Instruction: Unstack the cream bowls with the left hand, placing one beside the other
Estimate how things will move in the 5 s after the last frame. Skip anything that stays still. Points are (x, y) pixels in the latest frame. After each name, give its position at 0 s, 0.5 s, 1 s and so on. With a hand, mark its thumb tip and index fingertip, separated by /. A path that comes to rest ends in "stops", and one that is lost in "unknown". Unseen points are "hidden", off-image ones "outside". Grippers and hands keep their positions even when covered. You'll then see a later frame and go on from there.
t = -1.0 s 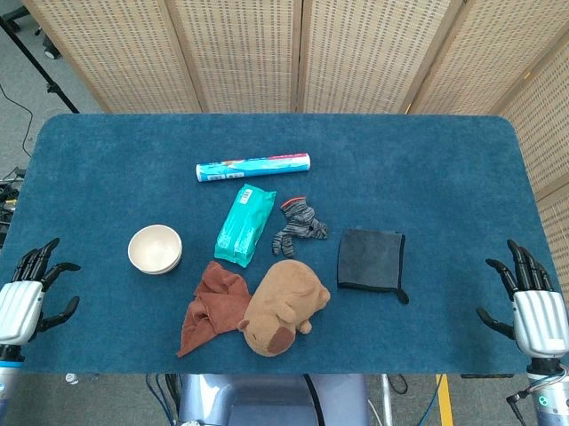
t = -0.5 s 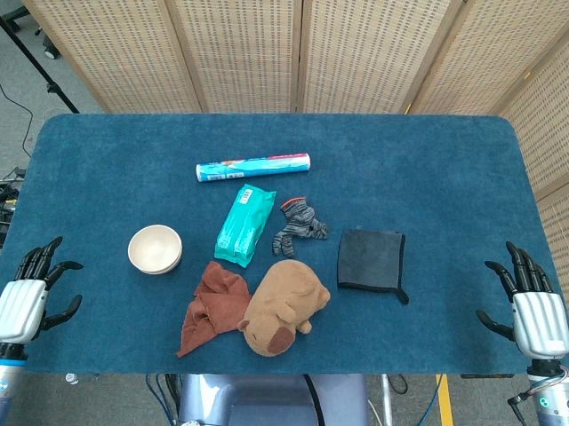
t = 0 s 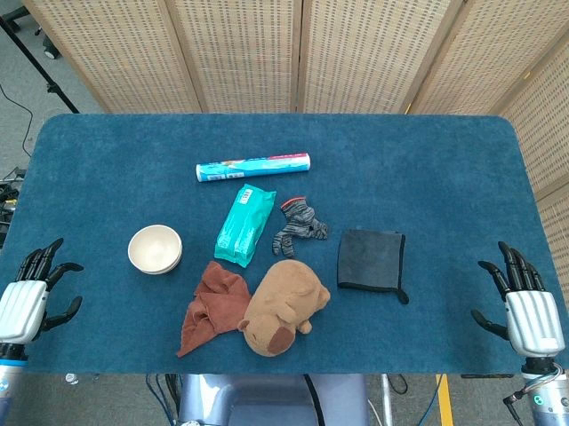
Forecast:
left robot hand: (80, 297)/(84, 268) (90, 290)/(94, 263) (109, 273)/(117, 248) (131, 273)/(142, 249) (137, 281)/(147, 258) (134, 279)/(144, 257) (138, 271)/(147, 250) (146, 271)/(155, 252) (146, 269)/(148, 264) (145, 268)/(146, 266) (142, 264)/(144, 261)

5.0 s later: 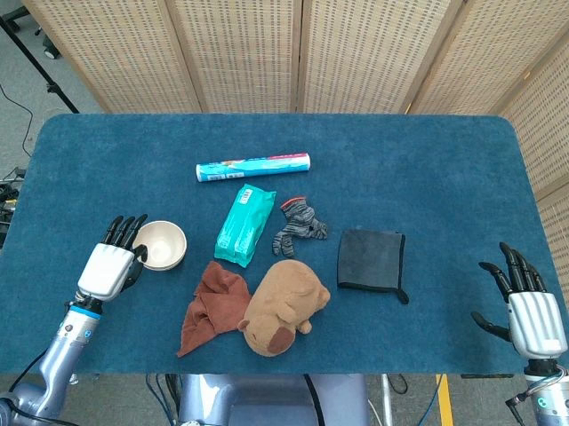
cream bowl: (159, 244) (155, 237) (142, 229) (122, 244) (119, 268) (123, 288) (119, 296) (118, 301) (114, 312) stops
left robot hand: (142, 264)/(144, 261) (137, 258)/(138, 255) (123, 251)/(124, 248) (101, 267)/(103, 264) (99, 292)/(100, 290) (101, 311)/(103, 308) (100, 316)/(100, 314) (100, 322)/(100, 320) (97, 335)/(100, 327) (89, 321)/(95, 303) (87, 296)/(92, 277)
right robot hand: (473, 313)/(479, 264) (473, 313)/(480, 264) (473, 314)/(480, 264) (476, 316)/(484, 266) (479, 319)/(489, 270) (478, 319)/(488, 270) (478, 319)/(487, 270) (478, 318)/(488, 269) (480, 318)/(490, 268) (479, 317)/(489, 268) (475, 319)/(485, 269)

